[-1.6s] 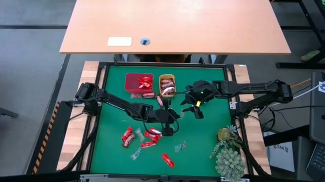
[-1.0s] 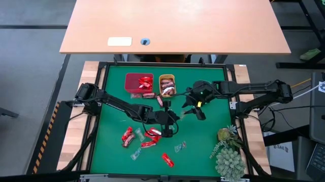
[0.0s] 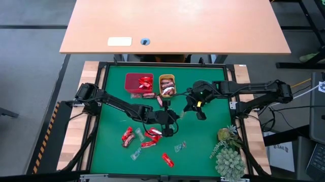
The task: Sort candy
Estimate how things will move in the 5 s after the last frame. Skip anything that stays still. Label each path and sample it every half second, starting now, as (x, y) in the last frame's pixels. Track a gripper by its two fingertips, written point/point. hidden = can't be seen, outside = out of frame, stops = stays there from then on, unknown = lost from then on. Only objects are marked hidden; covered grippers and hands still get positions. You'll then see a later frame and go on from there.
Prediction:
red and white candy bar: (155, 131) (155, 131) (155, 131) (155, 131) (156, 132) (157, 133) (157, 133) (158, 133) (161, 129) (166, 120) hidden
robot's left gripper: (180, 117)/(180, 117) (180, 114)/(180, 119) (179, 114)/(180, 119) (179, 116)/(179, 121) (165, 127)/(165, 132) (158, 129)/(157, 135) (156, 130)/(155, 134) (157, 130)/(156, 134) (158, 132)/(158, 133) (165, 123)/(165, 124) (154, 89)/(154, 90)
robot's right gripper: (184, 111)/(184, 111) (190, 100)/(190, 100) (201, 93)/(201, 93) (202, 89)/(202, 89) (202, 91)/(202, 88) (202, 95)/(201, 89) (201, 98)/(201, 92) stops

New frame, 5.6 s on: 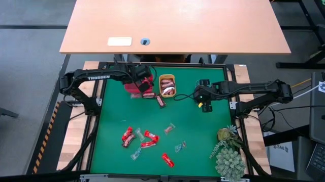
robot's right gripper: (199, 99)/(198, 93) (187, 105)/(186, 99) (178, 120)/(175, 113) (174, 128)/(171, 122) (172, 131)/(169, 125) (172, 133)/(169, 128) (172, 132)/(169, 129) (172, 127)/(170, 123) (184, 112)/(182, 108) (202, 102)/(201, 99) (207, 96)/(207, 92)

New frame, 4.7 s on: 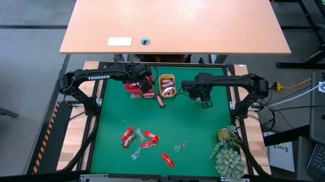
red candy bar: (151, 136) (151, 136) (151, 136) (151, 136) (151, 136) (151, 136) (151, 136) hidden (159, 132) hidden hidden
robot's left gripper: (143, 75)/(146, 79) (143, 76)/(146, 80) (149, 87)/(151, 91) (154, 112)/(154, 117) (150, 127)/(150, 133) (149, 134)/(148, 139) (151, 134)/(150, 139) (152, 132)/(151, 136) (155, 132)/(155, 135) (168, 121)/(169, 123) (157, 101)/(158, 104)
robot's right gripper: (205, 98)/(205, 94) (207, 96)/(207, 92) (207, 97)/(206, 89) (206, 97)/(205, 89) (206, 97)/(205, 89) (205, 97)/(204, 88) (203, 96)/(203, 88) (203, 96)/(203, 88) (200, 96)/(200, 87) (204, 105)/(202, 97) (203, 106)/(202, 96)

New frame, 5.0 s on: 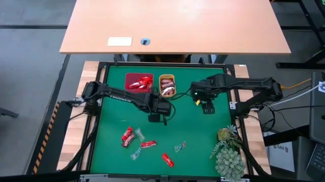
brown candy bar: hidden (160, 101) (160, 101) (160, 101) hidden hidden hidden hidden hidden (180, 114) (181, 115)
robot's left gripper: (157, 101)/(158, 104) (144, 83)/(145, 86) (142, 78)/(143, 83) (156, 89)/(157, 94) (165, 103)/(163, 107) (163, 103)/(161, 107) (164, 102)/(162, 106) (165, 103)/(162, 107) (165, 104)/(164, 106) (176, 103)/(175, 106) (179, 102)/(178, 105)
robot's right gripper: (203, 106)/(202, 96) (202, 105)/(202, 96) (202, 105)/(202, 96) (202, 105)/(202, 96) (202, 105)/(202, 96) (201, 107)/(201, 98) (199, 109)/(198, 100) (199, 109)/(198, 100) (201, 117)/(198, 108) (202, 124)/(199, 115) (201, 125)/(198, 115)

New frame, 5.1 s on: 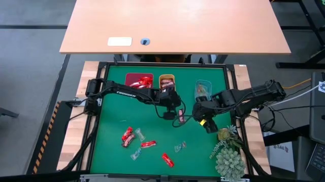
brown candy bar: (181, 116) (181, 116) (181, 116) (181, 116) hidden hidden hidden hidden (166, 81) stops
robot's left gripper: (179, 103)/(179, 106) (171, 99)/(171, 102) (164, 100)/(164, 104) (164, 101)/(164, 104) (164, 101)/(165, 104) (159, 101)/(159, 104) (147, 107)/(147, 110) (139, 116)/(139, 119) (140, 118)/(140, 121) (139, 117)/(139, 120) (129, 124)/(130, 126)
robot's right gripper: (200, 124)/(197, 114) (194, 122)/(194, 112) (181, 115)/(187, 109) (179, 115)/(185, 110) (179, 117)/(185, 112) (180, 116)/(182, 113) (167, 113)/(169, 110) (164, 91)/(165, 88) (168, 81)/(169, 78) (167, 83)/(168, 78) (167, 84)/(169, 76)

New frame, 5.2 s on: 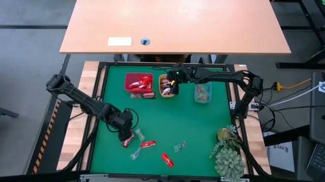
red candy bar: hidden hidden (127, 133) (128, 132) (130, 131) (132, 129) hidden hidden hidden (148, 81) hidden
brown candy bar: (128, 140) (128, 140) (128, 140) (129, 139) (130, 138) (132, 137) stops
robot's left gripper: (125, 128)/(126, 131) (125, 128)/(128, 133) (128, 130)/(131, 135) (127, 130)/(130, 134) (128, 131)/(130, 133) (133, 127)/(134, 129) (145, 114)/(146, 116) (148, 85)/(148, 87) (142, 74)/(144, 78) (142, 76)/(144, 80) (141, 87)/(144, 91)
robot's right gripper: (167, 84)/(169, 76) (167, 84)/(169, 76) (167, 84)/(169, 76) (168, 85)/(170, 77) (175, 89)/(177, 81) (180, 99)/(180, 91) (183, 113)/(181, 104) (185, 118)/(183, 109) stops

